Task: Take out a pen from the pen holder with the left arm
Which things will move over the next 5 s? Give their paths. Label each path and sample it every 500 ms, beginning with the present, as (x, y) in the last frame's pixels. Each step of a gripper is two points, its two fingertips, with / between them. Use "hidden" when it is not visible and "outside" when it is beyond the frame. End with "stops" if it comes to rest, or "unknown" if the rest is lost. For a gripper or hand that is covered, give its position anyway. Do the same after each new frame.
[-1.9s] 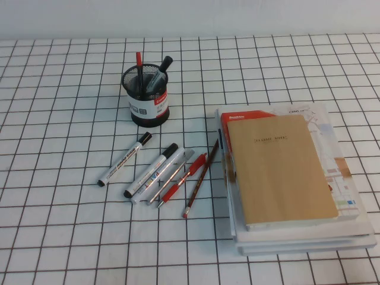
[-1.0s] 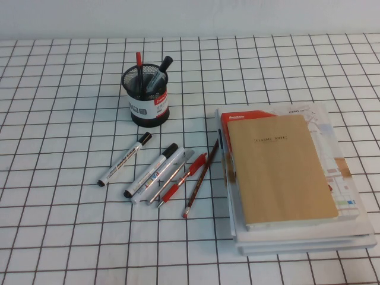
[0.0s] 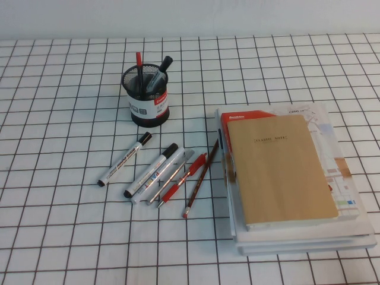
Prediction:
black robot gripper: outside outside outside outside outside (87, 88)/(102, 109) (118, 50)/(128, 73) (138, 38)/(145, 55) (139, 37)/(148, 53) (143, 44)/(150, 59) (142, 46)/(149, 61)

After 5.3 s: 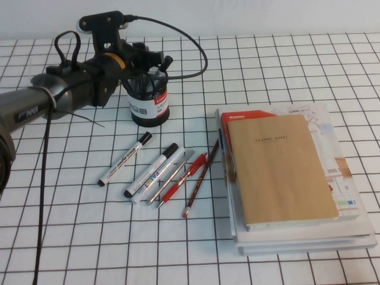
black pen with red cap: (141, 86) (140, 82) (128, 63) (102, 66) (102, 121) (135, 161) (141, 165) (142, 167) (136, 165) stops
black robot gripper: (141, 47)/(148, 61) (137, 48)/(143, 54) (124, 27)/(131, 31) (102, 29)/(109, 32) (113, 87)/(121, 90) (152, 133)/(159, 138) (156, 141)/(163, 145) (156, 145)/(163, 150) (149, 141)/(170, 150) (144, 132)/(167, 143) (119, 109)/(143, 116)

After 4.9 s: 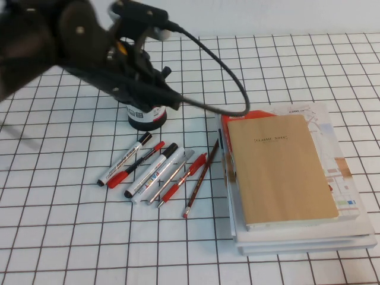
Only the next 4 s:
black robot gripper: (125, 101)/(151, 109) (94, 150)/(104, 158) (70, 195)/(68, 205) (65, 205)/(68, 214) outside outside outside outside outside

